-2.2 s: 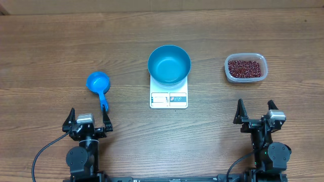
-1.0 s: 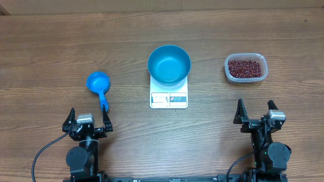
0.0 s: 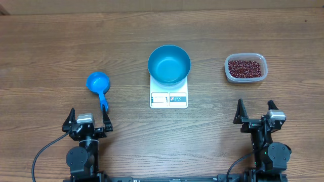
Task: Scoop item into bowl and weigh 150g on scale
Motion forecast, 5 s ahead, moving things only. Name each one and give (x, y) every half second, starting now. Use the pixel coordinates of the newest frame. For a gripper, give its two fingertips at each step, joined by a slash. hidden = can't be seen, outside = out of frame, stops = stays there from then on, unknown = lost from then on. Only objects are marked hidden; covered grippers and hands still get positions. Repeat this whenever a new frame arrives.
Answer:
robot's left gripper: (75, 109)/(103, 106) (75, 109)/(103, 106) (75, 109)/(103, 106) (75, 109)/(103, 106) (75, 109)/(103, 106) (75, 109)/(103, 106) (75, 109)/(103, 106) (75, 109)/(103, 106) (75, 109)/(104, 106) (73, 110)/(102, 107) (73, 102)/(102, 99)

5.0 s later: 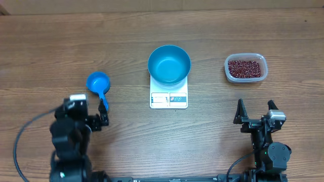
robot's left gripper: (73, 102)/(102, 100) (74, 90)/(101, 88) (78, 92)/(104, 90) (79, 92)/(105, 90) (78, 92)/(103, 88) (77, 93)/(101, 87) (80, 95)/(102, 88) (76, 94)/(99, 86) (75, 90)/(98, 83) (76, 91)/(99, 84) (79, 91)/(95, 86)

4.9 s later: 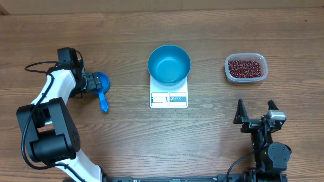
blue measuring scoop: (99, 87) (99, 88) (99, 89) (99, 86) (106, 55) (137, 65) (162, 74) (163, 73) (163, 64) (162, 55) (169, 48)
robot's left gripper: (78, 92)/(97, 85) (86, 89)/(91, 87) (90, 88)/(90, 88) (90, 86)/(90, 86) (97, 57)/(97, 57) (132, 74)/(132, 74) (150, 80)/(150, 80) (151, 79)/(151, 79) (155, 71)/(155, 71) (153, 66)/(153, 66) (162, 59)/(162, 59)
robot's right gripper: (241, 100)/(269, 101) (241, 100)/(269, 101) (241, 100)/(269, 101) (241, 100)/(269, 101) (241, 100)/(269, 101) (241, 100)/(269, 101) (241, 100)/(269, 101) (244, 99)/(269, 101) (234, 75)/(256, 74) (222, 48)/(227, 54) (202, 41)/(208, 51)

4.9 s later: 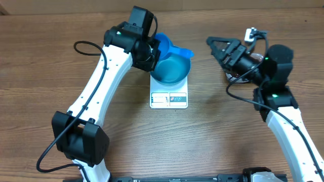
blue measuring scoop: (165, 48) (180, 49) (184, 49) (189, 50) (192, 51) (195, 52) (195, 52) (195, 52) (195, 53) (208, 43) (234, 48)
robot's left gripper: (158, 59)/(158, 59) (172, 61)/(172, 61) (177, 60)/(177, 60) (180, 61)/(181, 61) (187, 65)/(187, 65) (186, 64)/(186, 64) (186, 65)/(186, 64) (185, 64)/(185, 64) (179, 73)/(184, 52) (154, 60)/(168, 34) (133, 49)/(159, 40)
robot's right gripper: (208, 41)/(212, 50) (201, 43)/(209, 54) (203, 45)/(209, 53) (203, 47)/(207, 52) (205, 47)/(208, 51) (207, 48)/(208, 50) (207, 49)/(207, 49) (205, 51)/(206, 51) (206, 50)/(206, 50) (223, 41)/(223, 41) (254, 39)/(254, 39)

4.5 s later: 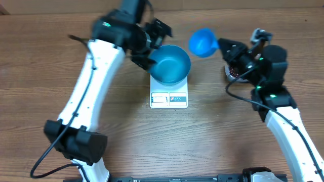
blue measuring scoop: (208, 43) (234, 48) (260, 53) (263, 55) (266, 56) (266, 56) (266, 56) (266, 56) (266, 58) (266, 60) (266, 61)
robot's left gripper: (154, 60)/(168, 34) (133, 49)/(159, 40) (146, 64)/(174, 73) (190, 92)/(190, 92) (180, 92)/(180, 92) (180, 96)/(180, 96) (179, 98)/(179, 98) (174, 101)/(174, 101) (174, 98)/(174, 98) stops
robot's right gripper: (223, 41)/(223, 41) (254, 39)/(254, 39) (268, 46)/(268, 46) (271, 48)/(271, 48) (274, 48)/(274, 48) (273, 48)/(273, 48) (273, 49)/(273, 49) (273, 50)/(273, 50) (273, 51)/(273, 51) (273, 51)/(273, 51) (273, 53)/(273, 53)

